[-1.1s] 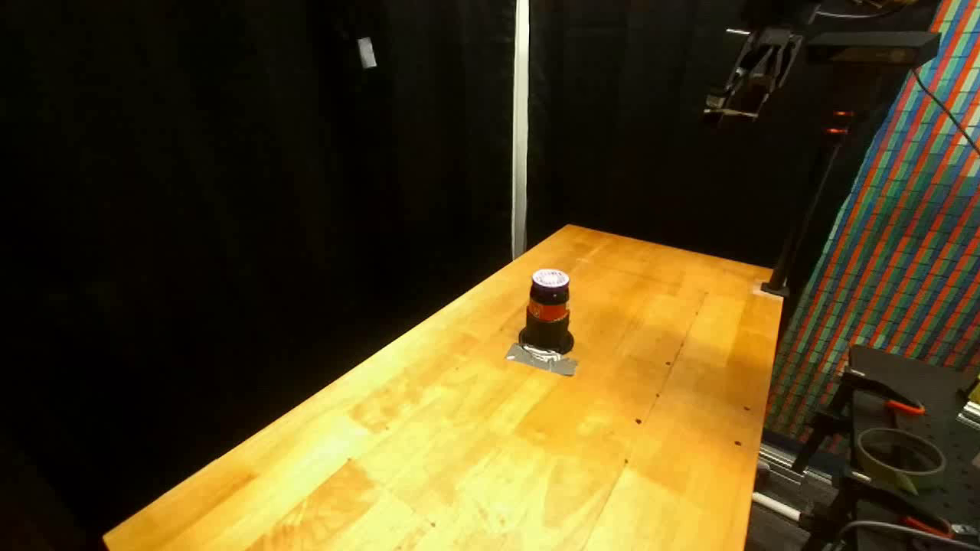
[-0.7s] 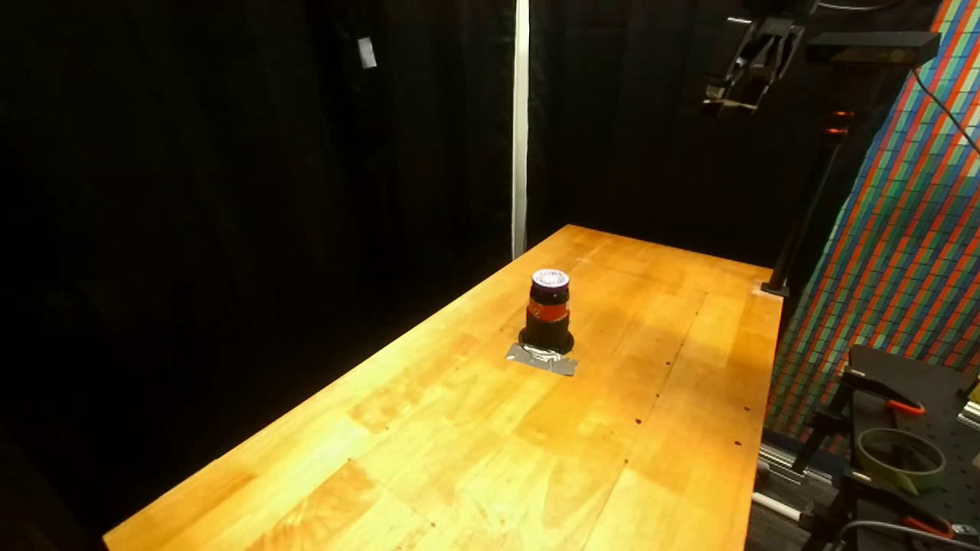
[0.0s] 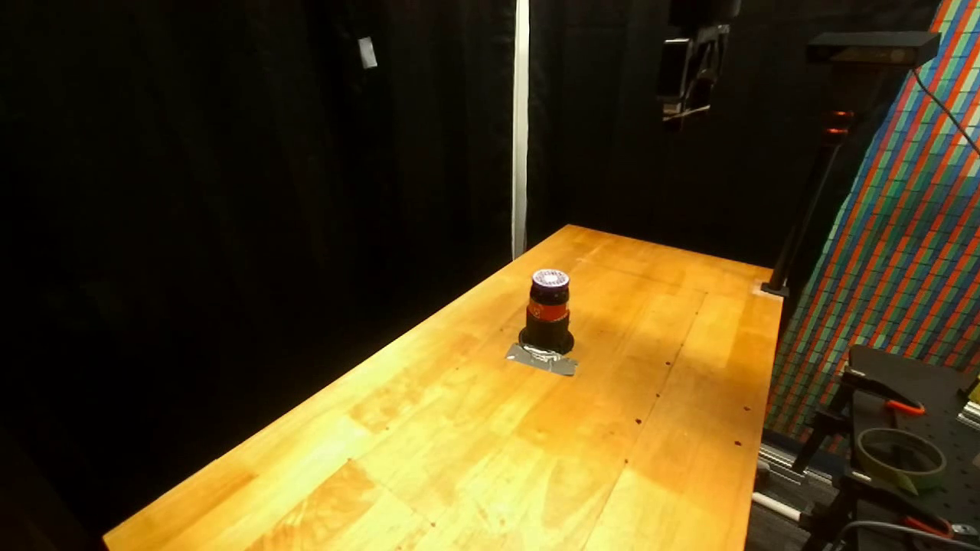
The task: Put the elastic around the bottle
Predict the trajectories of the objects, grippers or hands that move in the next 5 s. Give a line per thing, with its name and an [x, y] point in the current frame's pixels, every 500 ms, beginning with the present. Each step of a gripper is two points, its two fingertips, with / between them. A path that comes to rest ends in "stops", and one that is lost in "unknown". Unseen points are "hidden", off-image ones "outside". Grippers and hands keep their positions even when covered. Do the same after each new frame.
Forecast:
thin elastic band: [686, 113] [594, 153] [531, 202] [517, 242] [522, 250] [527, 257] [528, 267] [529, 273] [530, 267] [532, 262] [536, 270]
gripper: [698, 113]/[673, 130] [605, 150]/[583, 171] [546, 197]/[522, 219] [530, 237]/[505, 258] [535, 252]/[509, 270] [544, 254]/[518, 272] [547, 269]/[522, 289] [546, 273]/[521, 292] [546, 262]/[520, 281] [549, 258]/[523, 277] [552, 267]/[527, 286]

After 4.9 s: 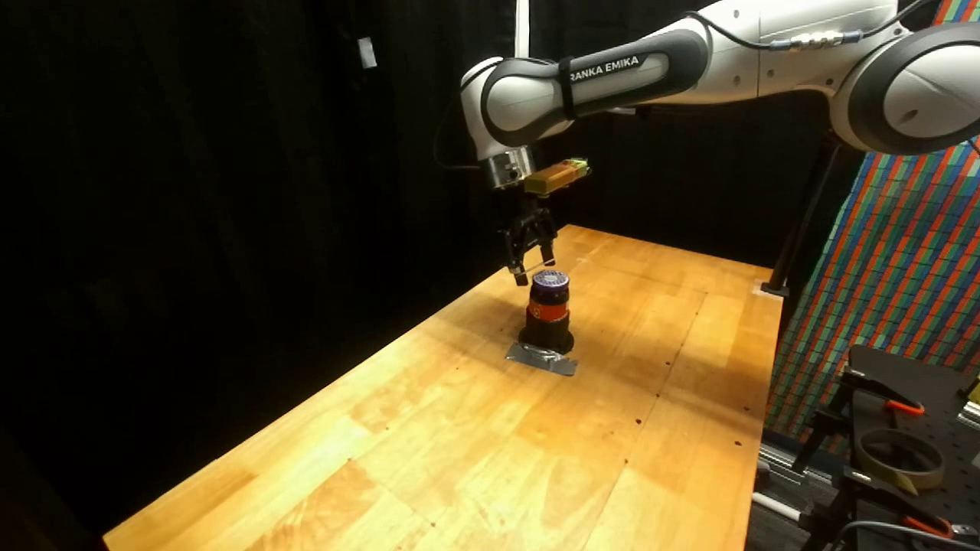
thin elastic band: [534, 268] [540, 276] [544, 276] [546, 279] [553, 283] [559, 288] [561, 291] [556, 292] stops
gripper: [551, 264]/[526, 284] [557, 273]/[532, 293] [561, 272]/[537, 292] [557, 274]/[533, 294] [565, 274]/[541, 294] [585, 281]/[563, 301] [593, 288]/[572, 306] [592, 291]/[584, 297] [583, 275]/[581, 277] [573, 266]/[571, 267] [574, 289]/[572, 291]

